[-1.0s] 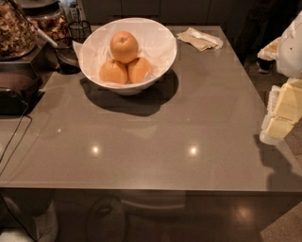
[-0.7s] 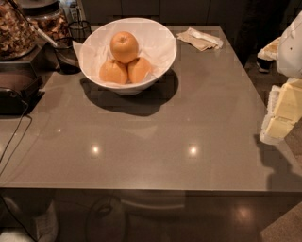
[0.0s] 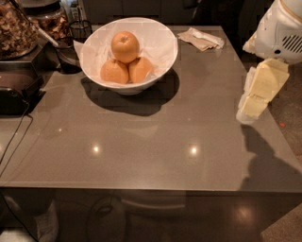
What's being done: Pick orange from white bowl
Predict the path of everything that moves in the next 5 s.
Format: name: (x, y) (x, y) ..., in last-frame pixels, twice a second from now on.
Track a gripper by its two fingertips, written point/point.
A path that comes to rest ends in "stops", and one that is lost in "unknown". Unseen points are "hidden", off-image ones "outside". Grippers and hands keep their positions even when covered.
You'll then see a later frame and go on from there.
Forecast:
robot gripper with yellow fingers: (244, 121)/(244, 48) (216, 99)/(221, 37) (195, 86)/(202, 30) (178, 77)/(185, 24) (165, 69)/(172, 20) (154, 61)/(162, 16) (144, 54)/(151, 12) (132, 51)/(140, 11) (128, 50)/(135, 11) (126, 53)/(133, 16) (126, 57)/(132, 21)

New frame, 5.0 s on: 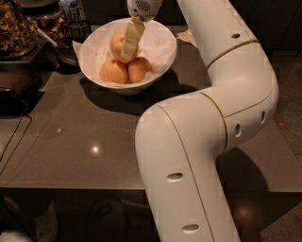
orange: (124, 47) (124, 47) (124, 47) (124, 47) (124, 47) (124, 43) (122, 33) (124, 30) (124, 30) (125, 36) (123, 43)
robot gripper with yellow fingers: (126, 57)/(132, 21) (125, 61)/(130, 25) (124, 63)/(130, 28) (124, 63)/(129, 29) (125, 62)/(129, 33) (125, 58)/(128, 34) (124, 49)/(126, 25) (126, 47)/(129, 22) (126, 48)/(129, 22) (126, 55)/(129, 27) (123, 63)/(127, 33)

